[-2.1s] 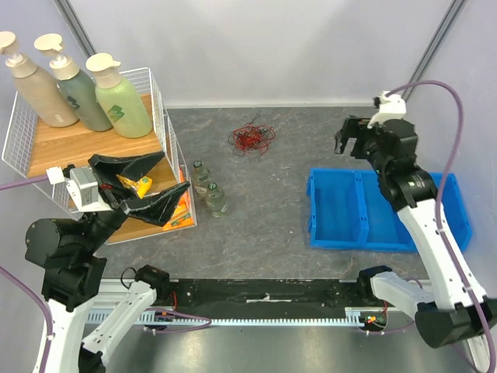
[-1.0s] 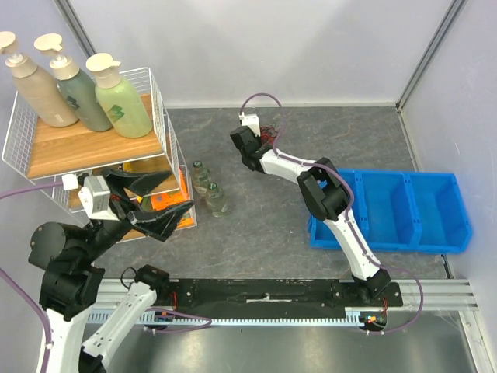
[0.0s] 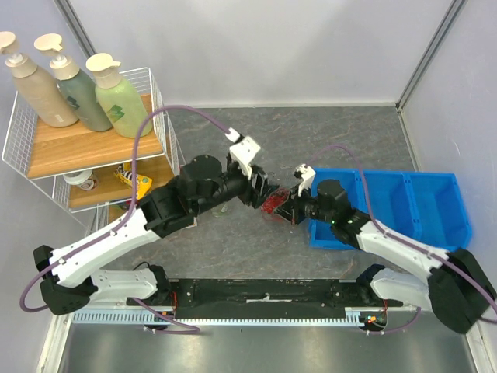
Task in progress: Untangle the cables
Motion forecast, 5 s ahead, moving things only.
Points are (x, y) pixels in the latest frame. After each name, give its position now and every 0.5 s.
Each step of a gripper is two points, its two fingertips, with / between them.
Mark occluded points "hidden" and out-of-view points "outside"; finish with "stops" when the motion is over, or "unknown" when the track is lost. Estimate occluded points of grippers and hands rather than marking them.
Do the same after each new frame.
red cable: (275, 203) (275, 219) (269, 221) (261, 226) (260, 226) (260, 225) (277, 185) (256, 222) (238, 224) (261, 226) (257, 230)
brown cable: (275, 202) (274, 214) (269, 215) (263, 219) (263, 216) (265, 213) (289, 157) (269, 186) (251, 199) (255, 211) (246, 216)
black cable: (275, 203) (275, 217) (270, 218) (265, 223) (263, 221) (264, 219) (284, 170) (265, 209) (248, 213) (258, 217) (249, 222)
black cable: (275, 203) (275, 217) (270, 219) (265, 224) (264, 223) (265, 222) (283, 174) (264, 213) (246, 216) (259, 219) (252, 224)
robot's left gripper: (263, 169)/(278, 184) (256, 192)/(269, 208) (266, 208)/(267, 209) (259, 207)/(259, 207) (258, 206)/(258, 206) (254, 206)/(254, 206) (239, 222)/(239, 222) (235, 211)/(235, 211) (237, 176)/(237, 176) (251, 171)/(251, 171) (249, 171)/(249, 171)
robot's right gripper: (274, 210)/(274, 210) (271, 207)/(271, 207) (267, 202)/(267, 202) (275, 199)/(290, 192) (268, 211)/(278, 207) (276, 192)/(276, 192) (328, 99)/(328, 99) (283, 164)/(283, 164) (290, 171)/(290, 171) (280, 175)/(297, 166) (246, 208)/(252, 190)

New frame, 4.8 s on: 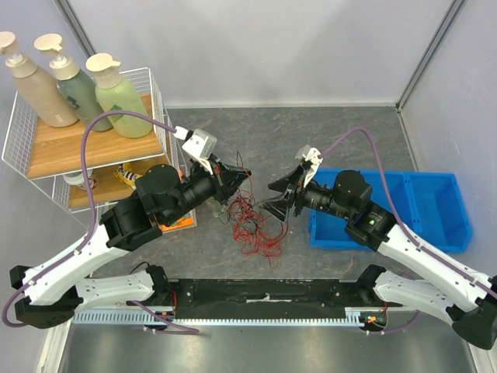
red cable: (256, 228) (257, 234) (264, 227) (269, 224) (266, 219) (265, 214) (268, 217) (268, 226) (267, 229) (266, 231) (264, 232)
brown cable: (245, 212) (247, 222) (258, 222) (264, 217) (265, 215) (261, 207) (263, 210) (252, 198) (248, 177) (253, 161) (257, 152)
black cable: (248, 218) (251, 227) (262, 224) (267, 220) (266, 218) (265, 209) (269, 210) (269, 221) (267, 224) (264, 228) (261, 229)
black cable: (251, 221) (253, 229) (264, 225) (268, 222) (267, 219) (266, 212) (270, 214) (269, 223) (268, 227) (266, 231) (263, 233)
robot's left gripper: (249, 171)/(249, 171) (251, 171)/(251, 171) (226, 185)/(246, 197) (237, 198)/(255, 209) (249, 200)/(249, 200) (239, 219)/(239, 219) (234, 220)/(234, 220) (216, 171)/(216, 171) (234, 123)/(234, 123) (217, 72)/(217, 72) (241, 82)/(241, 82)
robot's right gripper: (258, 203)/(267, 186) (238, 210)/(239, 207) (255, 182)/(255, 182) (260, 178)/(260, 178) (263, 176)/(263, 176) (281, 94)/(281, 94) (278, 80)/(278, 80) (288, 164)/(288, 164) (280, 202)/(280, 202) (270, 211)/(284, 204) (254, 194)/(269, 175)

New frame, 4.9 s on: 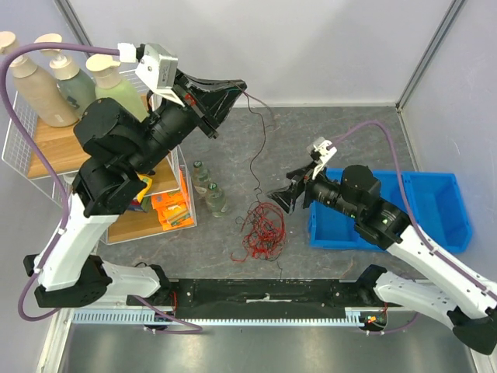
brown cable: (258, 152) (254, 153) (249, 155) (233, 140) (259, 132) (285, 142) (328, 186) (333, 211) stops
black cable: (262, 231) (258, 223) (253, 215) (249, 226) (240, 240) (229, 251) stops
black cable: (264, 235) (260, 229) (256, 222) (255, 229) (251, 234) (247, 241) stops
robot's left gripper: (244, 82)/(244, 82) (218, 83)/(218, 83) (223, 133)/(223, 133) (200, 135)/(200, 135) (247, 155)/(247, 155) (262, 150)/(262, 150) (325, 166)/(325, 166) (329, 188)/(329, 188) (311, 188)/(324, 196) (278, 196)/(289, 207) (254, 202)/(269, 211)
robot's right gripper: (267, 193)/(284, 176) (240, 180)/(240, 180) (251, 106)/(251, 106) (237, 110)/(237, 110) (257, 53)/(257, 53) (268, 101)/(268, 101) (349, 141)/(349, 141) (341, 192)/(341, 192) (344, 196)/(344, 196) (339, 170)/(339, 170) (324, 195)/(343, 196)

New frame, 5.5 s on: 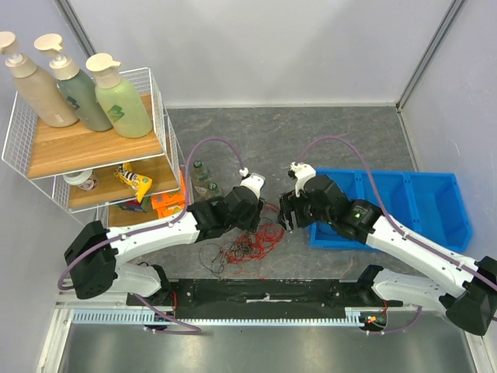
black cable: (226, 254) (226, 253) (226, 223) (229, 197) (237, 193) (239, 187) (227, 191) (243, 177) (245, 164) (249, 156) (255, 166)
black cable: (246, 243) (245, 243) (238, 229) (234, 215) (236, 214) (239, 213) (227, 220) (241, 221) (247, 224) (254, 230) (255, 229)
robot's left gripper: (245, 213)/(258, 219) (253, 219)/(253, 219) (257, 191)/(257, 191) (211, 148)/(211, 148) (251, 164)/(251, 164) (239, 147)/(239, 147) (241, 138)/(241, 138) (247, 144)/(247, 144) (237, 122)/(237, 122) (250, 128)/(250, 128) (250, 145)/(250, 145)
robot's right gripper: (278, 218)/(295, 210) (274, 222)/(290, 214) (271, 233)/(276, 231) (278, 224)/(286, 222) (244, 221)/(257, 208) (265, 228)/(265, 228) (259, 218)/(278, 207) (239, 195)/(254, 186) (265, 228)/(276, 224) (261, 196)/(283, 181) (268, 201)/(284, 183)

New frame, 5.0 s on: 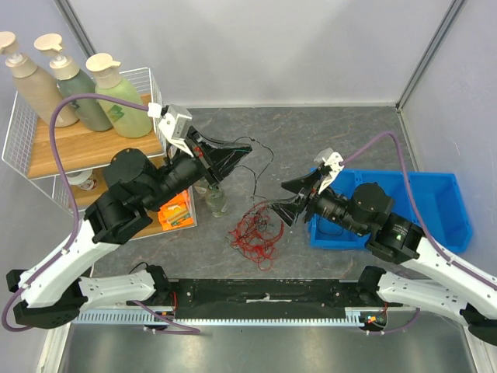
black cable: (256, 167) (253, 173) (259, 167) (289, 169) (348, 164) (380, 178) (380, 205) (378, 209) stops
robot's left gripper: (250, 146)/(250, 146) (252, 150)/(252, 150) (255, 153)/(255, 153) (251, 165)/(264, 176) (240, 186)/(254, 197) (241, 196)/(254, 207) (247, 200)/(260, 211) (260, 211)/(270, 218) (255, 219)/(267, 226) (262, 211)/(262, 211) (252, 204)/(267, 212)
robot's right gripper: (266, 201)/(280, 184) (252, 209)/(261, 193) (245, 191)/(260, 177) (278, 187)/(278, 187) (374, 166)/(374, 166) (386, 204)/(386, 204) (384, 209)/(394, 218) (343, 172)/(365, 178) (286, 203)/(307, 194) (303, 196)/(327, 190) (289, 207)/(311, 199)

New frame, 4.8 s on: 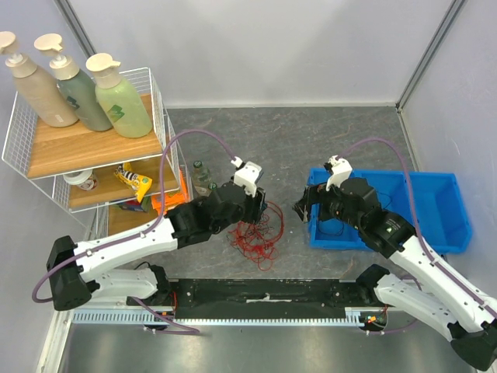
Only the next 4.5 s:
black cable: (255, 228) (254, 226) (249, 216) (245, 212) (248, 204) (243, 198) (247, 197) (252, 196) (243, 192) (245, 196)
robot's left gripper: (253, 198)/(265, 205) (264, 215)/(265, 216) (255, 189)/(255, 189) (254, 193)/(254, 193) (250, 183)/(250, 183) (244, 171)/(244, 171) (250, 168)/(250, 168) (254, 164)/(254, 164) (245, 167)/(245, 167) (245, 168)/(245, 168)
robot's right gripper: (293, 206)/(315, 199) (292, 206)/(313, 198) (275, 215)/(294, 205) (244, 219)/(259, 206) (254, 223)/(263, 219) (257, 205)/(272, 194) (232, 217)/(242, 208) (246, 212)/(265, 201) (244, 197)/(256, 183) (242, 197)/(242, 197)

